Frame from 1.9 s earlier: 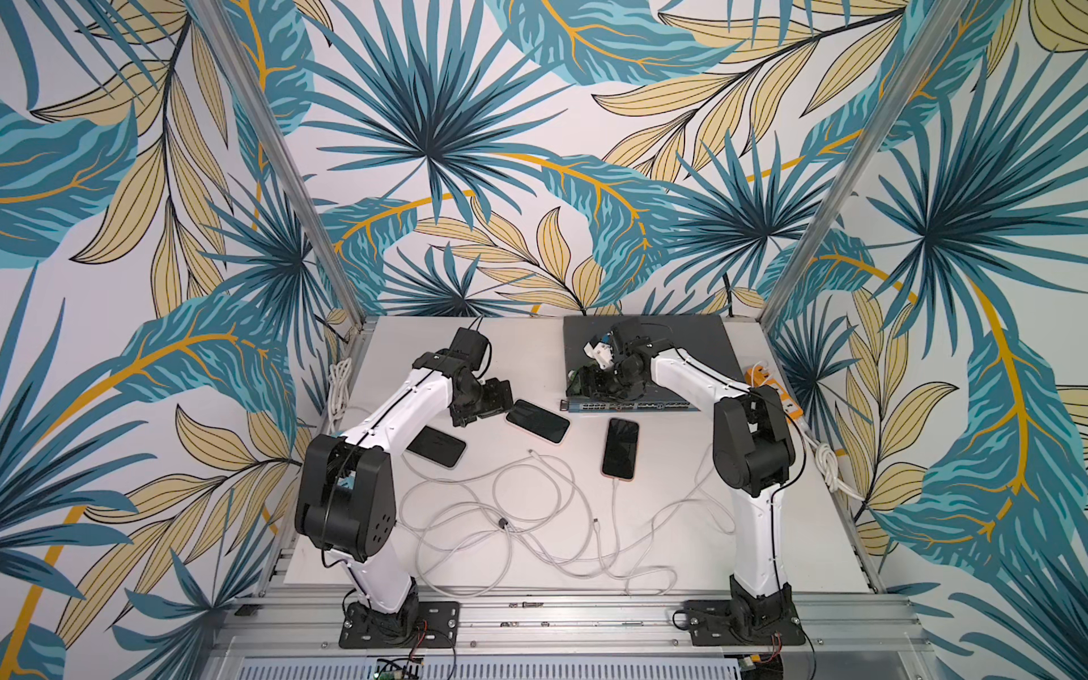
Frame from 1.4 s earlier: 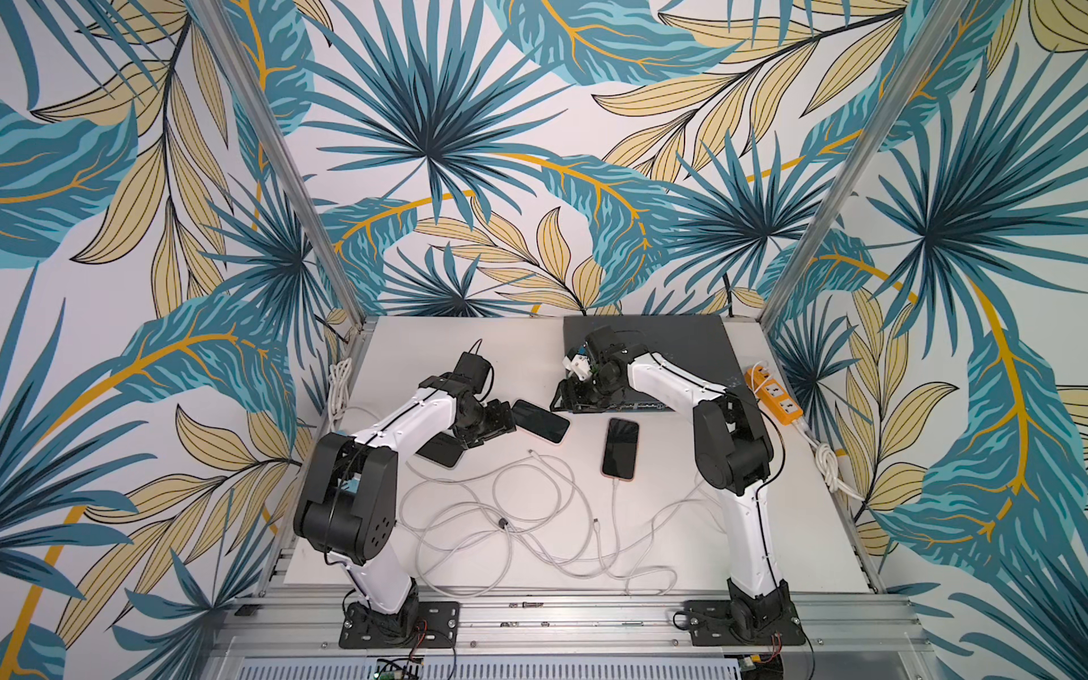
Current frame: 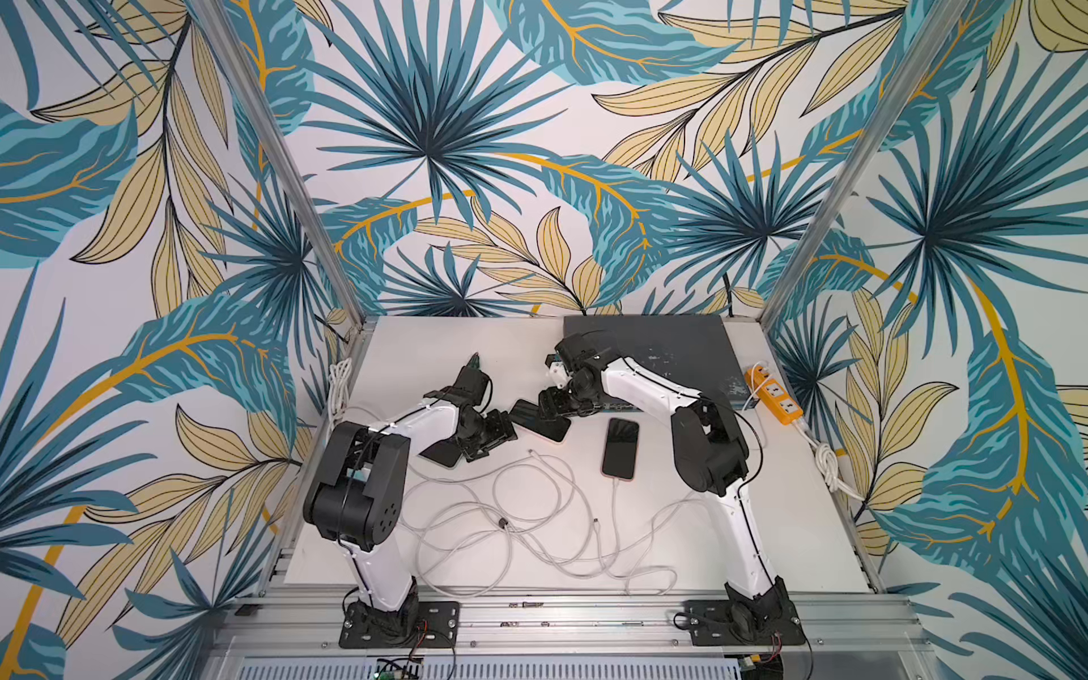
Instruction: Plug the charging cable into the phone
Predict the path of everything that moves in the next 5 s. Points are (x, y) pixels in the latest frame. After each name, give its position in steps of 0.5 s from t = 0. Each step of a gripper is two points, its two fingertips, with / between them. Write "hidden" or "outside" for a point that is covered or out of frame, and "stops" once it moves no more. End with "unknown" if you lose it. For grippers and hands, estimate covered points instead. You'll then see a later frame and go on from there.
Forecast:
black smartphone with white edge: (539, 420) (540, 420) (540, 420) (541, 420) (541, 420) (540, 420) (538, 420) (518, 423) (504, 426) stops
left gripper: (507, 444)/(515, 432) (507, 444)/(515, 432) (507, 444)/(515, 432) (507, 444)/(516, 432) (507, 443)/(517, 432) (507, 442)/(517, 432) (505, 442)/(516, 431) (495, 443)/(506, 428) (487, 440)/(506, 426) stops
right gripper: (546, 420)/(541, 405) (549, 421)/(543, 406) (552, 423)/(545, 407) (554, 423)/(546, 408) (553, 423)/(545, 408) (563, 426)/(553, 411) (562, 426)/(553, 410) (528, 442)/(520, 427) (525, 448)/(520, 433) (552, 437)/(553, 422) (559, 439)/(561, 423)

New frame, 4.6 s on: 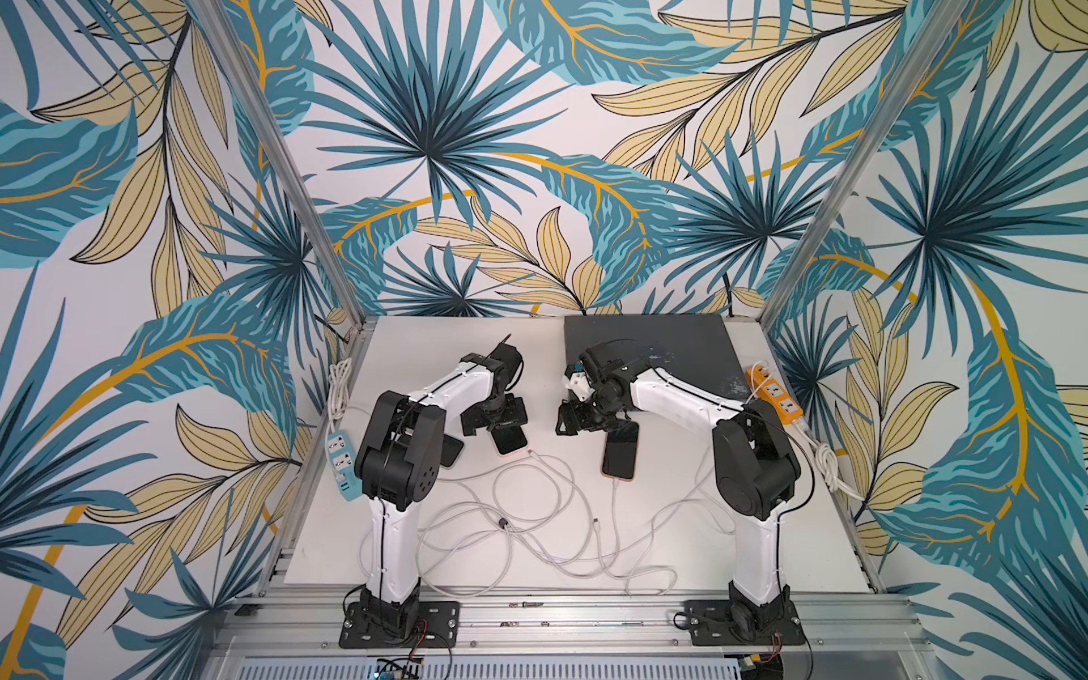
black smartphone with white edge: (503, 427) (504, 427) (505, 427) (504, 427) (500, 422) (509, 419) (520, 421) (525, 424) (528, 425) (543, 418) (561, 407)
left gripper: (483, 433)/(519, 423) (484, 434)/(522, 423) (486, 435)/(525, 423) (487, 430)/(521, 421) (484, 421)/(515, 414) (510, 418)/(522, 419) (532, 420)/(530, 427) (537, 422)/(534, 429) (540, 423)/(536, 430) (552, 418)/(548, 425) (566, 405)/(562, 413)
right gripper: (558, 435)/(559, 420) (559, 440)/(561, 424) (561, 444)/(562, 428) (561, 445)/(563, 428) (561, 441)/(563, 424) (557, 394)/(557, 383) (547, 374)/(544, 367) (535, 391)/(531, 383) (531, 399)/(526, 391) (549, 394)/(547, 385) (568, 382)/(567, 373)

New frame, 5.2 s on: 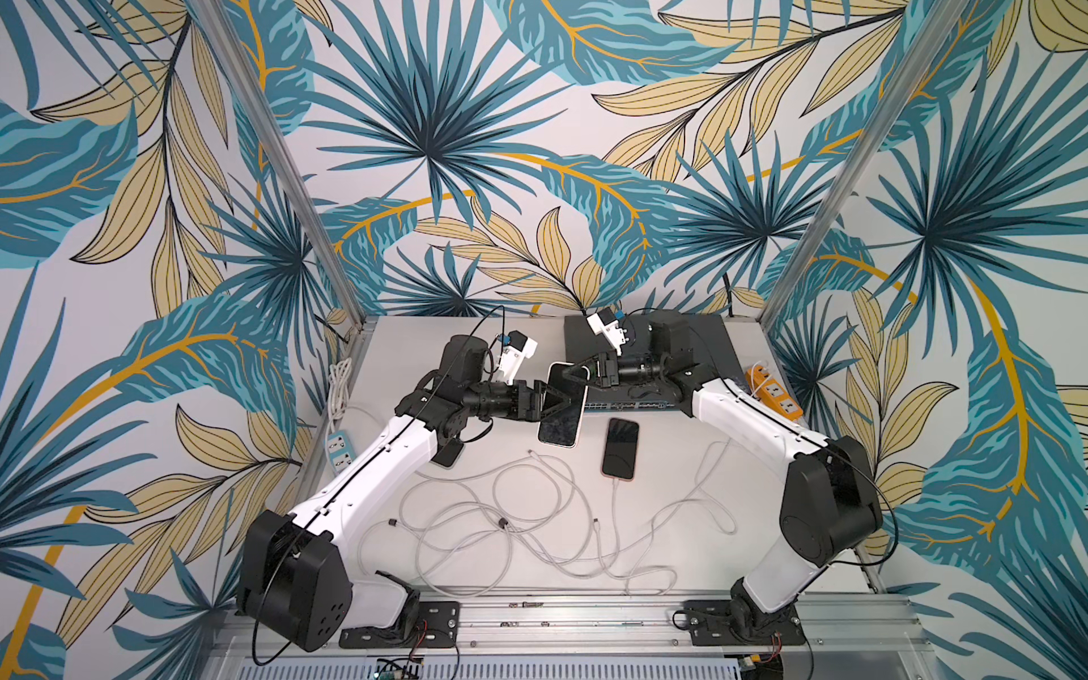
black smartphone with white edge: (563, 405) (563, 401) (564, 401) (563, 404) (535, 399) (516, 409) (511, 422) (510, 429) stops
left gripper: (568, 399)/(564, 408) (566, 401)/(563, 408) (569, 401)/(566, 408) (569, 404)/(566, 411) (540, 402)/(538, 409) (521, 411)/(520, 418) (515, 423)/(513, 430) (514, 430)/(512, 437) stops
right gripper: (569, 379)/(568, 371) (568, 374)/(566, 365) (569, 374)/(566, 364) (578, 373)/(574, 362) (640, 398)/(631, 377) (614, 460)/(614, 438) (588, 506)/(608, 498) (582, 526)/(610, 524) (586, 532)/(611, 530) stops

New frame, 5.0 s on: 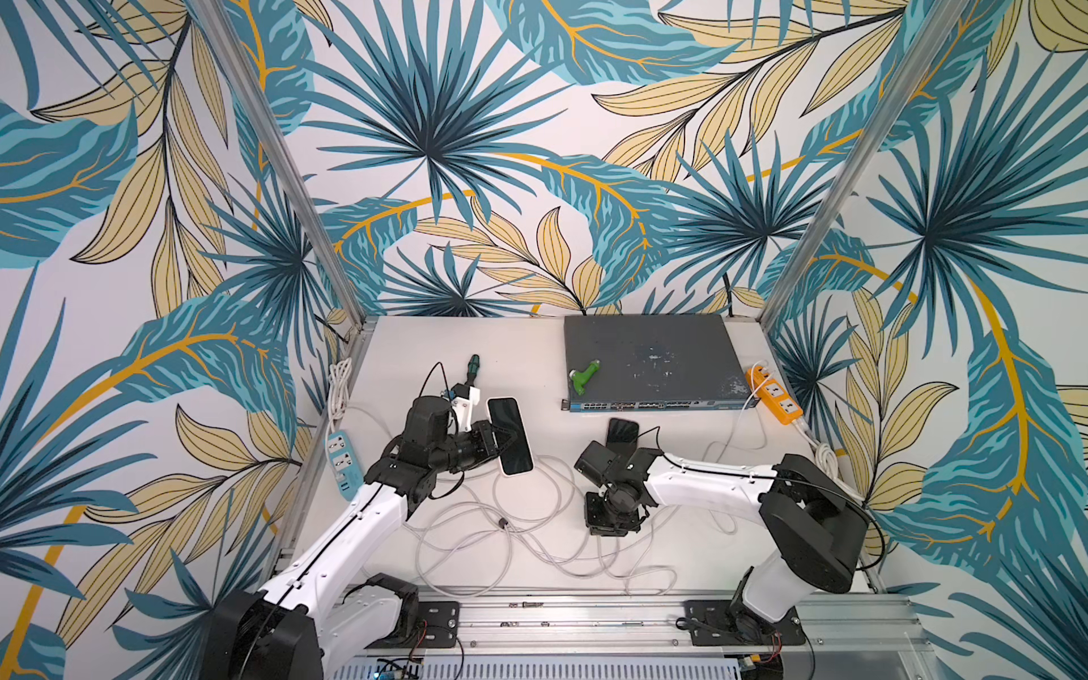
black smartphone with white edge: (510, 435) (508, 439) (516, 411) (524, 384) (539, 359) (547, 350) (549, 346) (551, 347) (555, 351) stops
white charging cable: (670, 515) (670, 515) (663, 513) (656, 510) (651, 501) (648, 495) stops
left gripper: (515, 435)/(513, 442) (513, 439)/(512, 445) (523, 412)/(519, 420) (532, 386)/(527, 394) (546, 360)/(541, 367) (554, 352)/(549, 359) (556, 346)/(551, 354) (557, 347)/(552, 355) (561, 351)/(556, 358) stops
right gripper: (593, 530)/(604, 530) (592, 525)/(598, 525) (587, 498)/(592, 496) (583, 471)/(585, 466) (576, 449)/(576, 444) (571, 416)/(571, 411) (567, 411)/(567, 406) (561, 410)/(561, 405) stops

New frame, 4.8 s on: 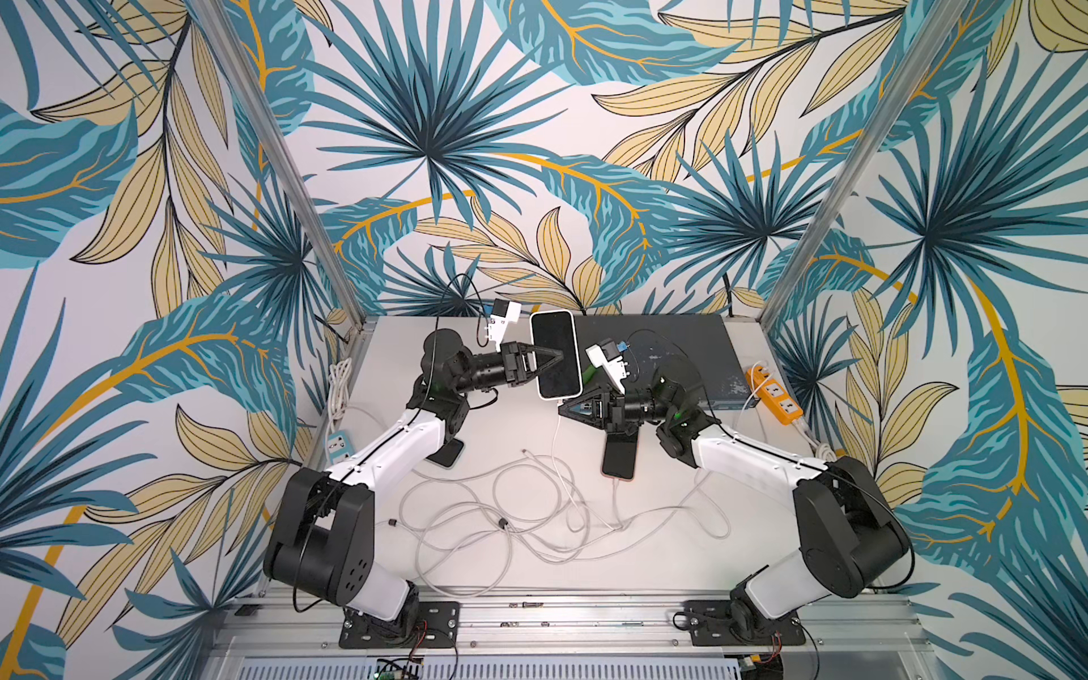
black smartphone with white edge: (556, 355) (555, 357) (554, 358) (554, 360) (552, 362) (551, 364) (548, 367) (547, 366) (548, 359) (545, 369) (525, 380)
left gripper: (563, 355)/(558, 362) (561, 358)/(556, 365) (561, 360)/(556, 367) (561, 362)/(556, 369) (559, 363)/(554, 370) (558, 364)/(552, 371) (555, 367)/(550, 373) (554, 366)/(549, 373) (555, 360)/(550, 367) (552, 369)/(547, 376) (531, 380)/(527, 387)
right gripper: (558, 411)/(558, 406) (556, 415)/(556, 410) (556, 418)/(556, 413) (556, 420)/(556, 415) (555, 420)/(555, 415) (554, 420)/(554, 415) (553, 421)/(553, 416) (552, 422)/(554, 415) (554, 417)/(555, 408) (569, 418)/(570, 407) (567, 433)/(570, 423)

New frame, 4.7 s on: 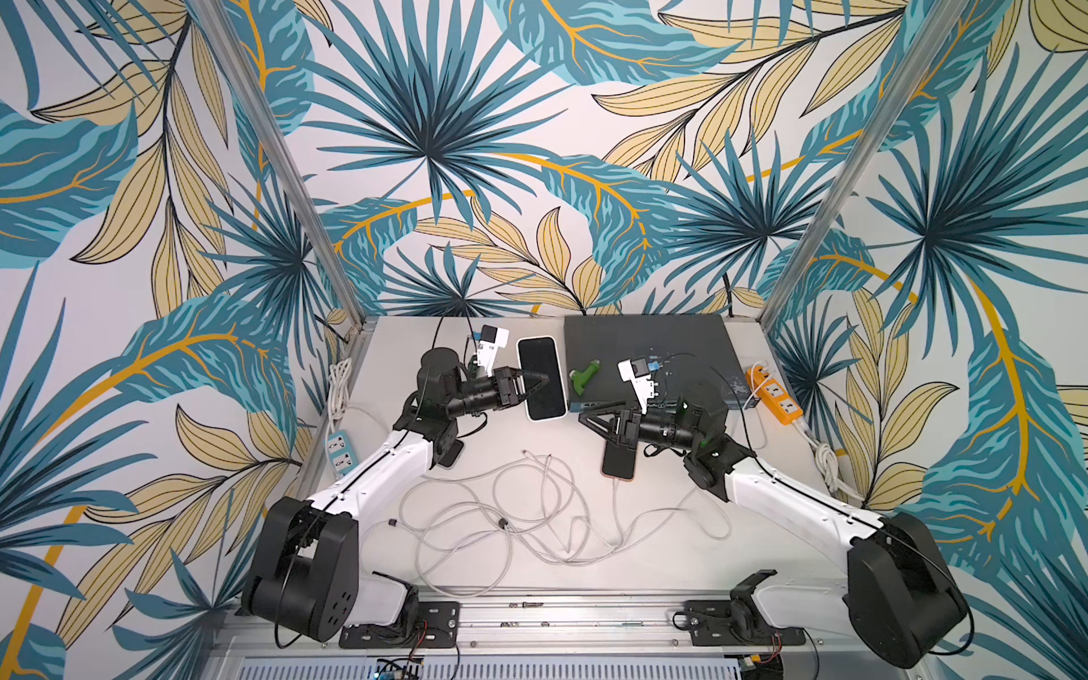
black smartphone with white edge: (542, 377) (514, 382) (508, 385) (508, 388) (508, 389) (509, 390) (510, 392) (510, 393) (510, 394) (509, 388) (508, 376)
left gripper: (549, 377)/(544, 384) (519, 382)/(516, 388) (513, 385)/(510, 392) (513, 388)/(510, 394) (513, 389)/(510, 396) (514, 390)/(510, 396) (515, 391)/(511, 397) (515, 391)/(512, 398) (515, 392)/(512, 399) (515, 387)/(511, 394) (515, 377)/(511, 385)
right gripper: (578, 422)/(580, 410) (560, 441)/(563, 432) (551, 452)/(556, 443) (544, 461)/(552, 451) (541, 465)/(548, 456) (541, 464)/(547, 458) (541, 465)/(546, 460) (541, 467)/(544, 462) (542, 467)/(545, 462) (540, 461)/(543, 456) (536, 450)/(538, 444)

